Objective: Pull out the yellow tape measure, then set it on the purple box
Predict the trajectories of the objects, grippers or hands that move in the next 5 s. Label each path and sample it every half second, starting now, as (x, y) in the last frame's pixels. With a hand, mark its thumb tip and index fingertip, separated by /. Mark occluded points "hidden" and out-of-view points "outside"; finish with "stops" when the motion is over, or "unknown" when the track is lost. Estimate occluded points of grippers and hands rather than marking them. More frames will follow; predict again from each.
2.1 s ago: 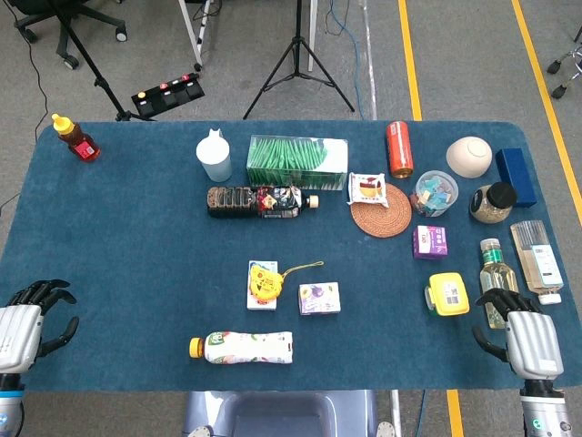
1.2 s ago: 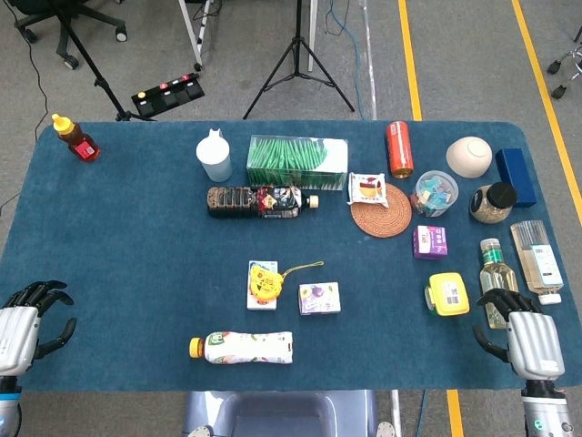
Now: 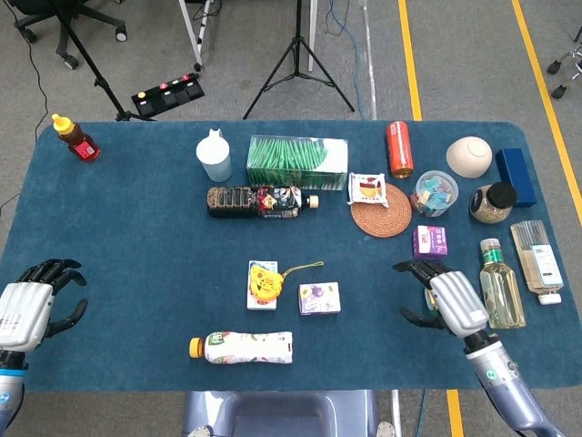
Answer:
left robot hand: (85, 300)/(85, 285) (83, 289)/(83, 273) (68, 280)/(67, 265) (54, 280)/(53, 265) (44, 282)/(42, 268) (39, 284)/(37, 269) stops
right robot hand: (402, 310)/(394, 268) (343, 321)/(325, 261) (307, 321)/(284, 257) (283, 313)/(264, 251) (273, 304)/(256, 243) (270, 296)/(256, 237) (278, 294)/(263, 234) (282, 304)/(261, 248) (278, 301)/(260, 254) (276, 300)/(261, 261) (272, 298)/(261, 263)

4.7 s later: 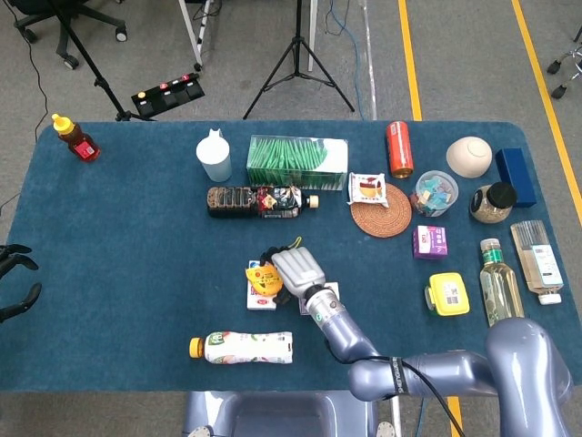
yellow tape measure: (266, 279) (265, 279) (277, 277) (289, 277) (297, 281) (303, 284) (306, 286) (301, 287) (300, 285) stops
left robot hand: (39, 284)/(37, 269) (36, 284)/(35, 269) (61, 282)/(61, 266) (96, 282)/(99, 266) (158, 285)/(165, 270) (203, 280)/(210, 267) (235, 278)/(244, 265) (254, 279)/(263, 266) (258, 278)/(270, 263) (255, 281)/(273, 256) (258, 281)/(278, 255)
right robot hand: (275, 300)/(262, 264) (271, 297)/(261, 263) (283, 295)/(273, 261) (295, 296)/(285, 261) (300, 302)/(293, 266) (306, 304)/(299, 268) (308, 306)/(302, 269) (304, 308)/(298, 271) (303, 306)/(296, 268) (304, 302)/(298, 265) (299, 304)/(293, 265)

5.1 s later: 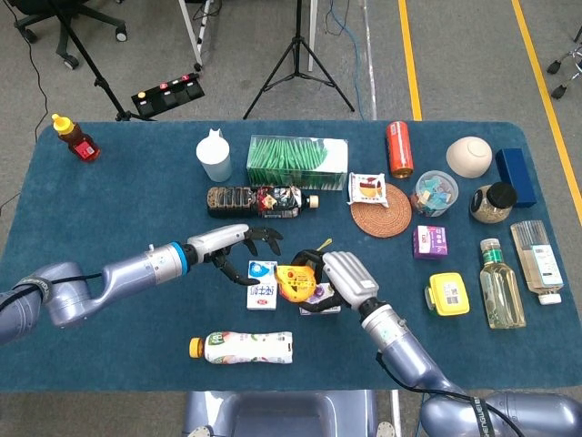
yellow tape measure: (296, 283) (295, 281) (293, 278) (295, 276) (296, 273) (297, 272) (296, 272) (297, 272) (302, 271) (308, 274) (318, 273)
left robot hand: (259, 281)/(279, 255) (262, 283)/(282, 257) (262, 284)/(282, 259) (263, 282)/(283, 259) (262, 279)/(278, 257) (260, 270)/(265, 261) (261, 260)/(261, 257) (261, 259)/(260, 256) (246, 252)/(243, 250) (210, 249)/(207, 246) (158, 232)/(155, 229)
right robot hand: (298, 304)/(292, 266) (296, 301)/(291, 264) (296, 299)/(290, 260) (297, 297)/(292, 259) (299, 294)/(294, 256) (299, 292)/(295, 255) (298, 292)/(294, 255) (299, 292)/(295, 255) (304, 291)/(300, 254) (310, 294)/(306, 257) (321, 294)/(317, 256)

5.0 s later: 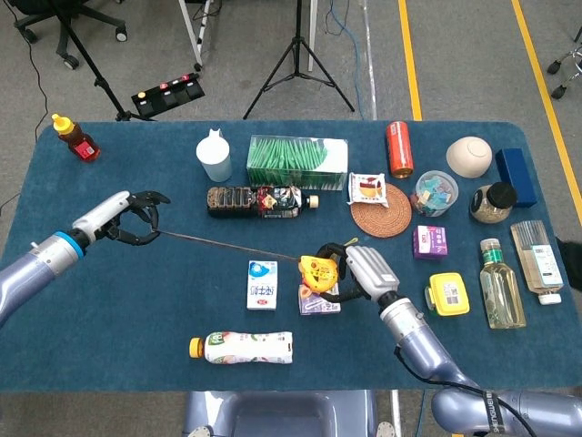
yellow tape measure: (318, 273) (326, 273) (328, 273) (316, 272) (300, 268) (298, 265) (307, 269) (314, 280) (308, 290) (281, 293) (291, 290)
left robot hand: (158, 232)/(155, 229) (138, 221)/(134, 219) (136, 218)/(131, 216) (175, 234)/(170, 231) (216, 243)/(212, 240) (234, 250)/(242, 215) (216, 242)/(226, 191) (184, 236)/(193, 183) (169, 237)/(175, 184) (155, 237)/(159, 184) (150, 237)/(155, 185)
right robot hand: (321, 294)/(317, 256) (328, 293)/(325, 255) (330, 293)/(327, 255) (316, 292)/(314, 255) (302, 288)/(299, 251) (300, 286)/(296, 248) (310, 289)/(305, 251) (318, 299)/(311, 263) (313, 307)/(304, 273) (289, 312)/(277, 276) (298, 308)/(286, 273)

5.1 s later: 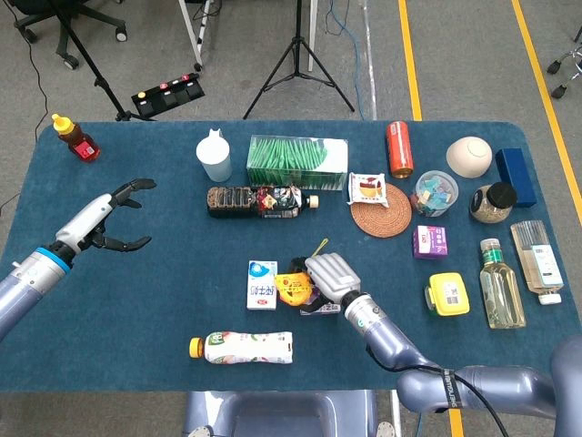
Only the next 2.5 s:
yellow tape measure: (295, 289) (312, 293) (310, 289) stops
left robot hand: (150, 238)/(155, 185) (155, 239)/(161, 186) (151, 237)/(156, 183) (118, 244)/(124, 200) (62, 256)/(54, 247) (50, 289)/(42, 280)
right robot hand: (301, 307)/(290, 272) (318, 311)/(307, 277) (322, 310)/(303, 249) (340, 271)/(337, 242) (409, 259)/(416, 251) (459, 274)/(470, 271)

